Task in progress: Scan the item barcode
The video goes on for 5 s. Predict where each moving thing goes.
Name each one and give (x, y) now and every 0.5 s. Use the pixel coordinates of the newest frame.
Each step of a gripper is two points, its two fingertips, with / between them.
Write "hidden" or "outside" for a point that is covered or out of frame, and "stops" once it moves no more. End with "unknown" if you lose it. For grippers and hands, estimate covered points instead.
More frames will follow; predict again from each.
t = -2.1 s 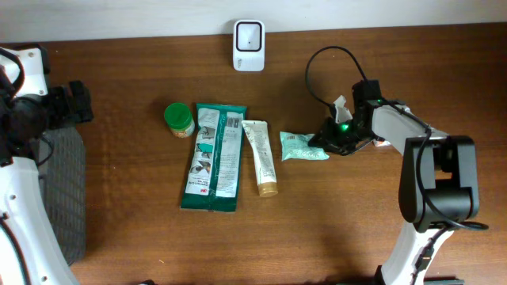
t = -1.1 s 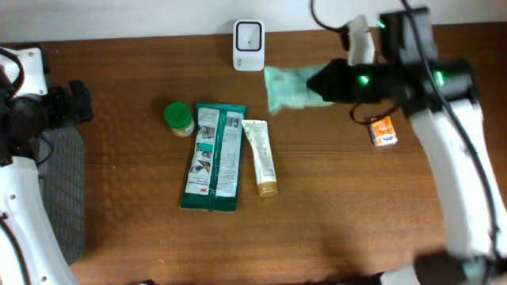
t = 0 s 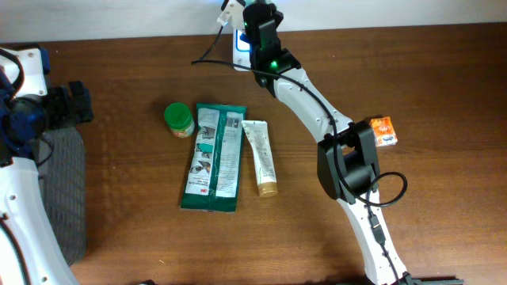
mint green wipes packet: hidden (292, 32) (375, 135) (384, 148) (394, 162) stops
white tube with gold cap: (261, 158) (261, 158) (261, 158) (261, 158) (261, 158) (261, 158) (261, 160) (261, 160) (269, 154) (274, 137) (271, 130)
robot's right gripper: (258, 4)/(258, 4) (314, 25)/(314, 25) (384, 126)/(384, 126) (326, 105)/(358, 107) (257, 149)/(258, 149) (253, 151)/(253, 151) (256, 142)/(269, 140) (259, 156)/(276, 156) (242, 194)/(264, 187) (296, 138)/(317, 134) (271, 126)/(293, 135)

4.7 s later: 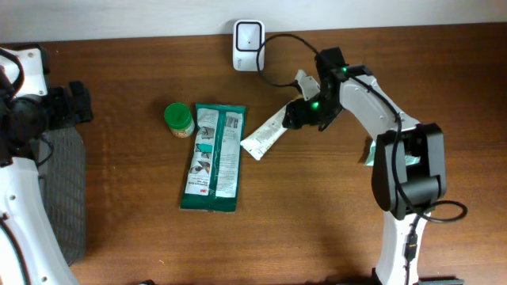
white tube with gold cap: (273, 129) (269, 130) (267, 131) (268, 130) (267, 118) (266, 105) (281, 90) (265, 41) (268, 36) (312, 83) (349, 125)
robot's right gripper: (284, 124)/(303, 121) (260, 128)/(281, 137) (269, 139)/(275, 139) (261, 137)/(275, 136) (252, 137)/(260, 140) (264, 136)/(264, 136) (277, 99)/(277, 99) (268, 39)/(268, 39) (274, 45)/(274, 45) (291, 35)/(291, 35) (355, 141)/(355, 141)

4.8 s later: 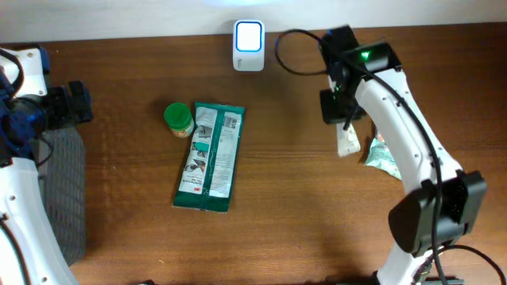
white tube with gold cap: (343, 117) (358, 136) (367, 147) stops
large green 3M pouch: (210, 157) (210, 157) (215, 158) (227, 160) (254, 157) (285, 152) (292, 151) (272, 163) (273, 163) (276, 156) (282, 132)
robot's left gripper: (37, 104)/(89, 94) (37, 104)/(88, 94) (37, 104)/(89, 95) (37, 104)/(88, 94) (37, 104)/(89, 94) (131, 92)/(156, 92) (199, 90)/(222, 97) (230, 122)/(234, 122) (252, 159)/(252, 159) (252, 160)/(252, 160) (216, 104)/(216, 104)
robot's right gripper: (341, 115)/(342, 115) (357, 129)/(376, 130) (222, 129)/(233, 129) (226, 155)/(234, 155) (304, 146)/(315, 142) (330, 128)/(345, 132) (313, 133)/(326, 136) (306, 118)/(320, 122) (307, 130)/(321, 134) (272, 157)/(278, 157) (289, 125)/(289, 125)

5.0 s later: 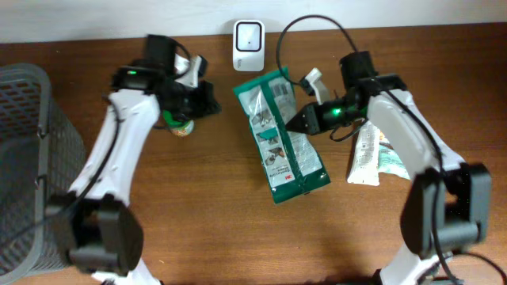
large green 3M pouch: (281, 135) (289, 84) (296, 32) (290, 35) (291, 46) (339, 85) (339, 151) (333, 152) (327, 152) stops
small jar with green lid: (179, 120) (179, 120) (179, 120) (179, 120) (179, 120) (179, 120) (180, 121) (190, 129) (201, 137) (225, 139) (250, 141)
robot's left gripper: (223, 112)/(223, 112) (119, 99)/(160, 89) (110, 101)/(151, 89) (110, 101)/(151, 90) (110, 101)/(151, 89) (110, 101)/(151, 89) (110, 101)/(151, 90) (161, 111)/(192, 111) (182, 136)/(203, 129) (232, 125)/(269, 121) (247, 134)/(263, 155)
robot's right gripper: (287, 129)/(287, 129) (301, 125)/(302, 125) (291, 21)/(291, 21) (280, 35)/(280, 35) (282, 37)/(282, 37) (354, 91)/(355, 91) (371, 128)/(388, 130) (334, 119)/(356, 120) stops

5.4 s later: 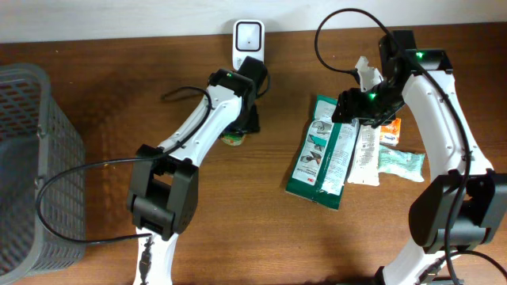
small jar with green lid: (233, 130) (243, 132) (247, 132) (248, 132) (258, 105) (260, 91) hidden hidden hidden (364, 90) (364, 92)
robot's left gripper: (225, 132)/(248, 129) (238, 138)/(264, 113) (106, 107)/(136, 79) (94, 110)/(124, 81) stops
robot's right gripper: (334, 119)/(356, 121) (333, 119)/(357, 121) (238, 116)/(268, 94) (234, 133)/(256, 121) (233, 111)/(251, 107) (255, 79)/(264, 97) (252, 28)/(270, 25) (242, 11)/(256, 0) (258, 64)/(273, 51) (348, 89)/(364, 87) (359, 58)/(400, 55)

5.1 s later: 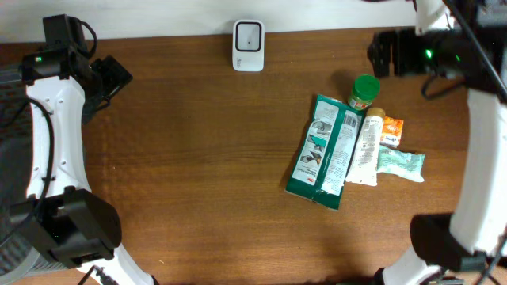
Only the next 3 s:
robot's left gripper: (94, 110)/(124, 81) (94, 110)/(124, 81) (94, 109)/(124, 80) (94, 109)/(124, 80) (91, 104)/(121, 74) (76, 198)/(111, 169) (112, 183)/(158, 181)
robot's right gripper: (369, 52)/(419, 45) (373, 59)/(429, 47) (358, 153)/(405, 145) (346, 175)/(387, 167) stops

